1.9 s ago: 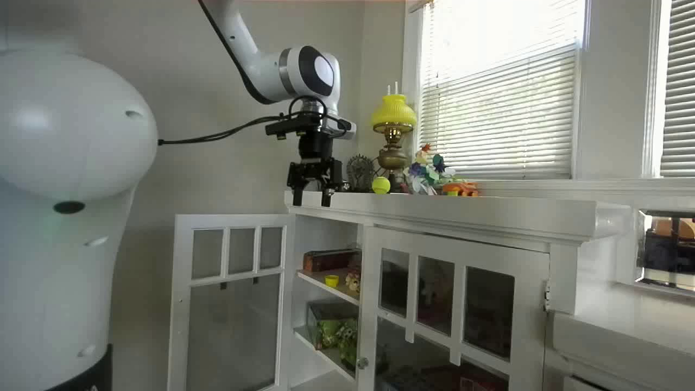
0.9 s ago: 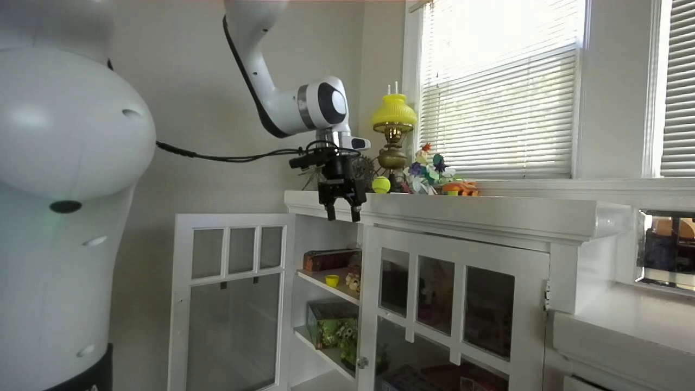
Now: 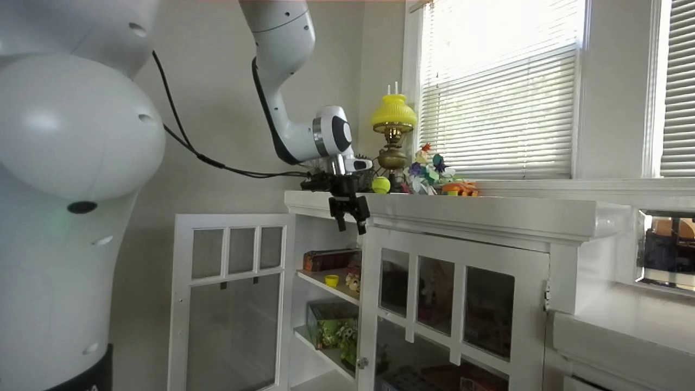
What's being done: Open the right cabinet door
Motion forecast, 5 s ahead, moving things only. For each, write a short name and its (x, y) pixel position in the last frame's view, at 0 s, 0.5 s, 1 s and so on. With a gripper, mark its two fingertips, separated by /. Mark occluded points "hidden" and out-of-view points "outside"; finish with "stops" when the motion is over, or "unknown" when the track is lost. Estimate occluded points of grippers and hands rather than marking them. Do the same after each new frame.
gripper: (362, 233)/(344, 230) (357, 229)/(341, 227) (367, 231)/(355, 230) (370, 233)/(360, 233) (376, 231)/(366, 233) (376, 234)/(367, 236) (363, 232)/(356, 235) (364, 231)/(356, 235) (375, 230)/(367, 234) (369, 230)/(361, 233) (377, 229)/(367, 232)

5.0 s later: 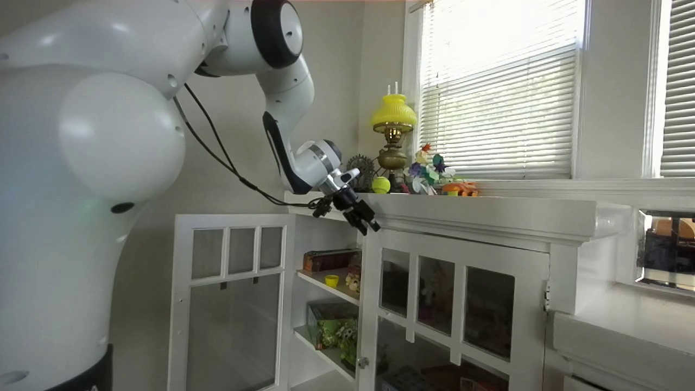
gripper: (377, 229)/(367, 232) (379, 230)/(369, 233) (371, 232)/(366, 233) (358, 234)/(358, 234) (349, 246)/(349, 246) (341, 240)/(336, 242) (352, 226)/(335, 233) (362, 216)/(342, 226) (370, 213)/(348, 221) (369, 216)/(346, 220) (362, 224)/(340, 224)

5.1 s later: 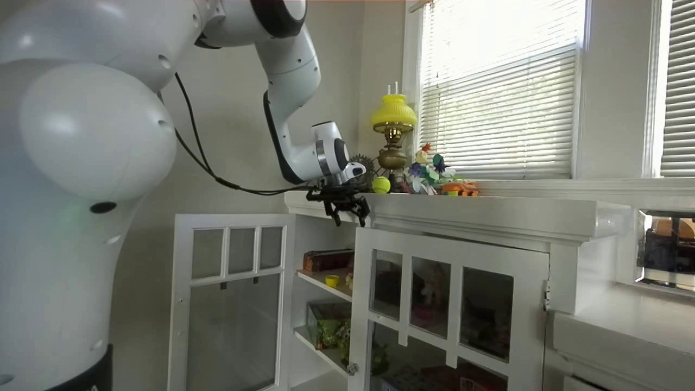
gripper: (362, 225)/(340, 225) (361, 228)/(339, 226) (339, 239)/(318, 233) (340, 237)/(317, 234) (336, 229)/(312, 228) (336, 229)/(311, 227) (336, 229)/(311, 227) (340, 229)/(316, 228) (348, 225)/(324, 224) (362, 223)/(338, 222) (368, 225)/(344, 225)

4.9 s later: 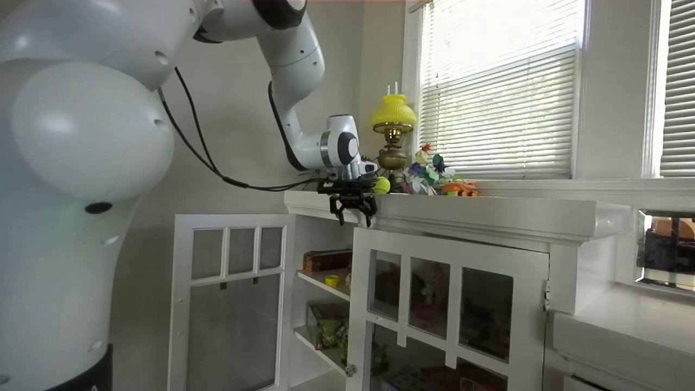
white glass-paned cabinet door: (442, 325) (442, 325) (438, 325) (433, 325) (428, 326) (422, 327) (418, 328) (416, 330) (418, 332) (422, 334) (428, 336)
gripper: (368, 225)/(344, 224) (365, 229)/(341, 226) (356, 232)/(333, 226) (354, 245)/(332, 237) (346, 260)/(324, 251) (337, 271)/(315, 261) (325, 273)/(308, 262) (312, 288)/(305, 276) (323, 298)/(324, 286) (338, 294)/(347, 284) (341, 294)/(357, 289)

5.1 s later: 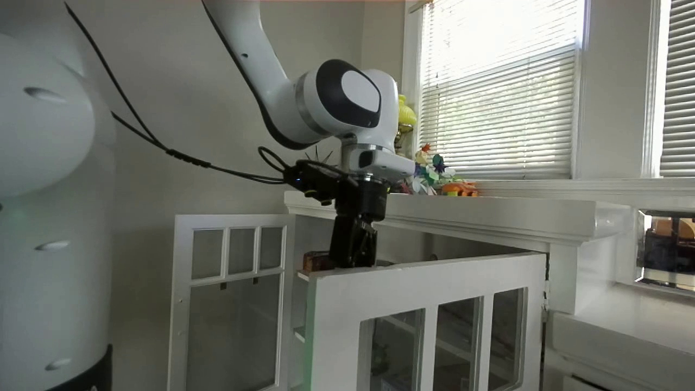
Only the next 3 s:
white glass-paned cabinet door: (429, 337) (444, 340) (470, 343) (498, 345) (512, 345) stops
gripper: (344, 295)/(361, 291) (368, 308)/(387, 306) (406, 323)/(423, 323) (454, 341)/(468, 342) (440, 312)/(447, 305) (347, 251)/(350, 243) (337, 237)/(335, 229)

